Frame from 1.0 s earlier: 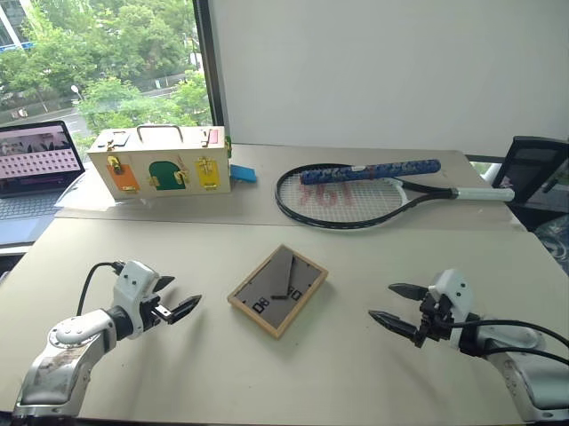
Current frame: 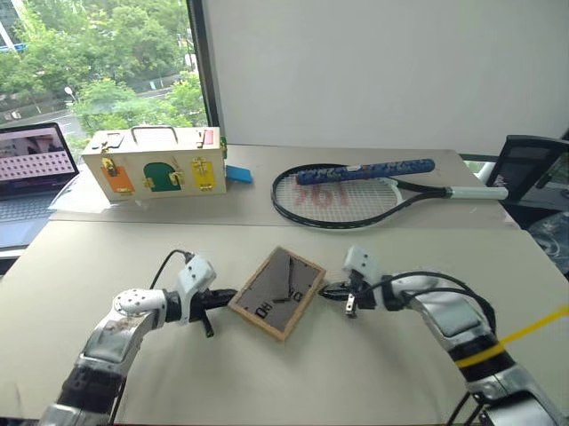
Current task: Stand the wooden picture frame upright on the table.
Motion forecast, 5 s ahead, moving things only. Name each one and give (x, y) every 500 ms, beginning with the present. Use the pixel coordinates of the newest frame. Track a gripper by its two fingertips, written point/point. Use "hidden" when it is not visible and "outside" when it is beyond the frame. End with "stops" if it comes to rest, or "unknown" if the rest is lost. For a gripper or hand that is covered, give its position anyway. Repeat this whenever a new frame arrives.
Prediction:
wooden picture frame: (277, 292) (283, 299) (286, 301) (291, 299) (291, 299) (292, 300) (295, 300) (291, 295) (293, 289) (276, 264) (285, 270)
left gripper: (236, 292)/(237, 294) (233, 305)/(234, 308) (220, 299)/(220, 302) (258, 297)/(258, 300) (225, 288)/(226, 290) (243, 296)/(248, 295) (265, 307)/(273, 301) (279, 309)/(287, 304) (277, 311)/(283, 307) (258, 291)/(263, 288) (267, 294)/(272, 291)
right gripper: (318, 290)/(318, 293) (325, 289)/(325, 292) (340, 295)/(340, 297) (326, 324)/(326, 327) (342, 311)/(342, 313) (343, 307)/(343, 309) (334, 305)/(334, 307) (324, 300)/(324, 303) (324, 289)/(324, 295) (306, 245)/(303, 261) (289, 253)/(284, 282)

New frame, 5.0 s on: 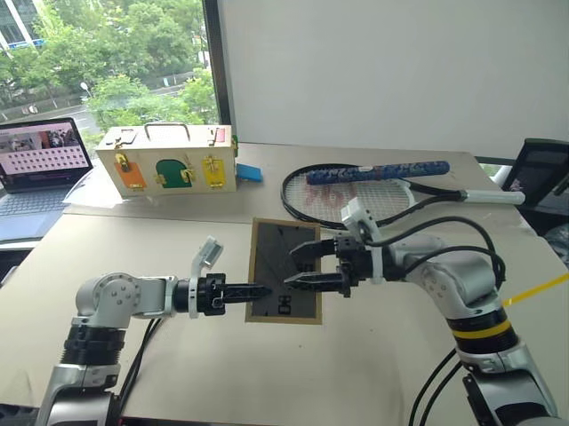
wooden picture frame: (285, 270) (289, 272) (290, 266) (302, 270) (300, 267) (291, 261) (290, 259) (290, 256) (289, 250) (287, 245) (285, 241)
left gripper: (267, 294)/(272, 291) (270, 292)/(276, 289) (272, 286)/(277, 283) (281, 289)/(287, 286) (280, 287)/(286, 284) (271, 279)/(276, 276) (266, 274)/(271, 270) (261, 269)/(266, 263) (233, 256)/(242, 264) (214, 263)/(228, 277) (198, 269)/(218, 288)
right gripper: (289, 253)/(284, 282) (297, 269)/(302, 310) (334, 239)/(328, 274) (303, 238)/(290, 274) (320, 244)/(308, 288) (367, 217)/(359, 256) (350, 222)/(345, 252) (334, 226)/(332, 248) (322, 234)/(320, 249) (307, 257)/(304, 265) (293, 275)/(290, 279)

